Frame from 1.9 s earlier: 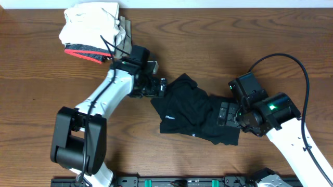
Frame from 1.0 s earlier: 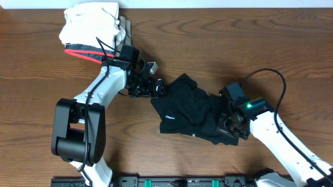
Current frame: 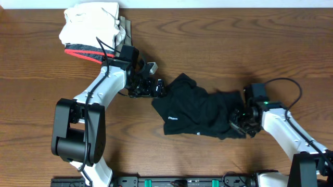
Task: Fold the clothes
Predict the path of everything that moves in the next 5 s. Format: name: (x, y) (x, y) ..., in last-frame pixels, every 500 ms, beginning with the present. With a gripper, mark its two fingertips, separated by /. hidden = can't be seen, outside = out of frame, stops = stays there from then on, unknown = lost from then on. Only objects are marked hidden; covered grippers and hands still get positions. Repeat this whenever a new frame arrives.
black garment with white lettering: (200, 111) (200, 106) (202, 106) (203, 107) (205, 107) (206, 108) (206, 108) (205, 109) (194, 108) (181, 106) (179, 106)
robot's left gripper: (153, 90)/(170, 91) (157, 91)/(173, 91) (156, 99)/(172, 99) (160, 102)/(174, 103) (171, 105)/(183, 108) (178, 105)/(190, 110) (183, 103)/(195, 110) (186, 105)/(187, 106) (167, 105)/(168, 104) (154, 100)/(154, 100) (153, 97)/(154, 97)
robot's right gripper: (232, 125)/(233, 126) (238, 112)/(243, 115) (237, 98)/(261, 110) (237, 103)/(262, 114) (236, 92)/(259, 103) (229, 94)/(250, 104) (223, 98)/(244, 107) (219, 99)/(240, 107) (218, 100)/(239, 108) (217, 100)/(237, 108) (195, 93)/(214, 98)

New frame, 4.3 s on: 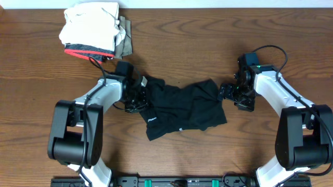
robot's left gripper: (156, 103)/(156, 103) (153, 97)/(154, 97) stops
robot's right gripper: (218, 100)/(238, 108) (208, 94)/(227, 101) (182, 95)/(198, 97) (178, 89)/(194, 90) (181, 90)/(196, 91) (177, 99)/(187, 98) (182, 99)/(182, 99) (174, 99)/(175, 98) (185, 100)/(190, 99) (183, 111)/(187, 111) (178, 119)/(178, 119)

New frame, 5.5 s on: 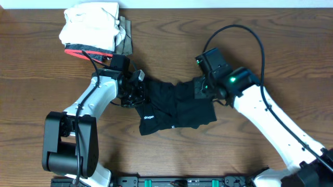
black garment with white lettering: (175, 105) (174, 106) (173, 107) (170, 106) (165, 104) (167, 104) (171, 104) (175, 102) (176, 101) stops
robot's left gripper: (152, 98)/(154, 98) (152, 98)/(154, 98) (152, 99)/(154, 98) (148, 98)/(148, 97) (145, 93)/(145, 93) (148, 94)/(148, 94) (156, 98)/(156, 98) (163, 92)/(164, 91) (172, 87)/(175, 86) (179, 90)/(183, 89) (188, 92)/(199, 92)
robot's right gripper: (199, 89)/(200, 89) (189, 105)/(189, 105) (189, 108)/(190, 108) (220, 95)/(227, 97) (215, 98)/(221, 99) (211, 99)/(215, 100) (210, 98)/(214, 99) (202, 104)/(204, 104) (195, 107)/(197, 108) stops

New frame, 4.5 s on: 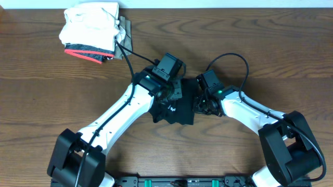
black garment with white lettering: (177, 101) (177, 99) (177, 98) (176, 97) (176, 97) (175, 97) (176, 99) (178, 102) (179, 105) (183, 111) (185, 115)
robot's left gripper: (179, 90)/(183, 89) (188, 92)/(199, 92) (187, 94)/(200, 96) (140, 95)/(162, 97) (127, 96)/(152, 95) (126, 99)/(151, 97) stops
robot's right gripper: (194, 108)/(196, 108) (194, 109)/(197, 109) (207, 110)/(208, 110) (196, 96)/(204, 99) (171, 103)/(189, 98) (170, 106)/(180, 100) (180, 111)/(181, 111) (184, 116)/(184, 116) (189, 125)/(190, 125) (193, 133)/(193, 133) (193, 138)/(193, 138)

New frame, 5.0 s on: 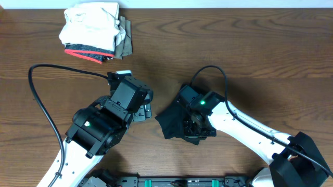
black garment with white lettering: (185, 115) (186, 117) (188, 119) (188, 119) (188, 119) (188, 121) (188, 126) stops
robot's right gripper: (193, 138)/(193, 138) (192, 144)/(194, 144) (182, 148)/(198, 146) (179, 114)/(190, 112) (202, 79)/(202, 79) (186, 102)/(186, 102) (187, 114)/(187, 114) (184, 108)/(184, 108) (180, 140)/(184, 141) (182, 142)/(182, 143) (186, 111)/(191, 113)

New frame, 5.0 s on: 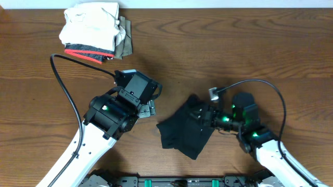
robot's left gripper: (128, 101)/(153, 99) (128, 101)/(153, 99) (128, 101)/(153, 99) (129, 100)/(154, 96) (129, 100)/(154, 97) (134, 94)/(159, 91) (154, 86)/(175, 91) (167, 99)/(181, 106) (173, 109)/(184, 114) (179, 113)/(190, 118) (183, 118)/(193, 124)
robot's right gripper: (186, 111)/(191, 113) (193, 112)/(199, 115) (193, 103)/(196, 104) (174, 125)/(177, 125) (166, 140)/(167, 140) (183, 126)/(193, 128) (215, 121)/(233, 127) (218, 122)/(237, 128) stops

